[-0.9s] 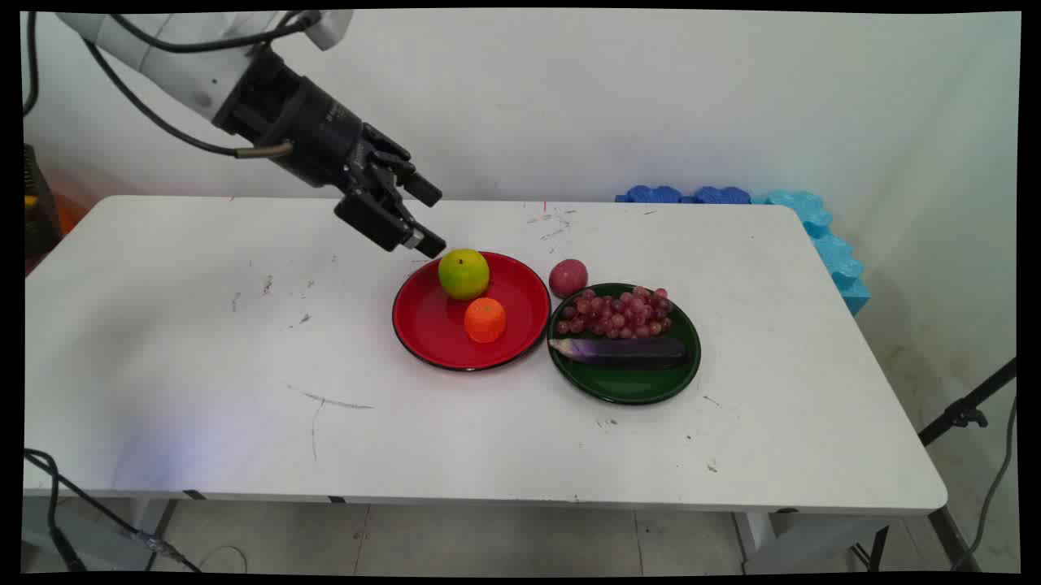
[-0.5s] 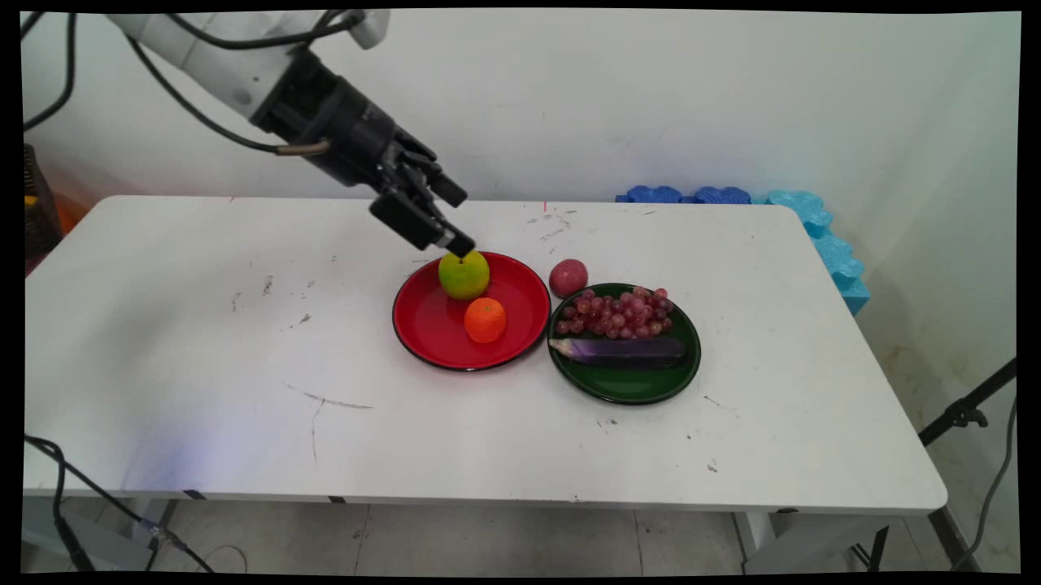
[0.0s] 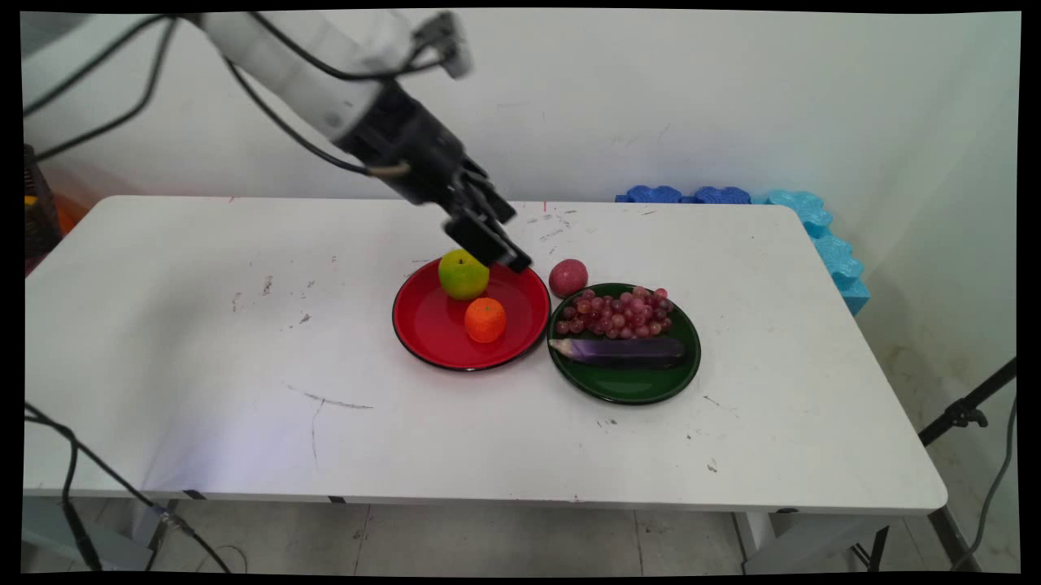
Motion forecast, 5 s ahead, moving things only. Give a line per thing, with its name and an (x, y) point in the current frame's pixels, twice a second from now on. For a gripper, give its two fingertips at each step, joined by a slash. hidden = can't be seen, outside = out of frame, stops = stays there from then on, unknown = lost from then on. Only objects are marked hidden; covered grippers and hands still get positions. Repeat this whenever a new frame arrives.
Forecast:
purple eggplant: (621, 351) (621, 351) (621, 351) (622, 351) (625, 357) (631, 355) (629, 348) (595, 369) (562, 389) (548, 415) (537, 442)
black robot gripper: (525, 267)/(511, 216) (574, 323)/(564, 268) (599, 356)/(597, 307) (617, 380)/(612, 332) (621, 380)/(617, 341) (627, 375)/(622, 342) (622, 368)/(618, 337) (587, 391)/(588, 357) (553, 413)/(557, 378) (538, 439)/(542, 404) (525, 466)/(530, 431)

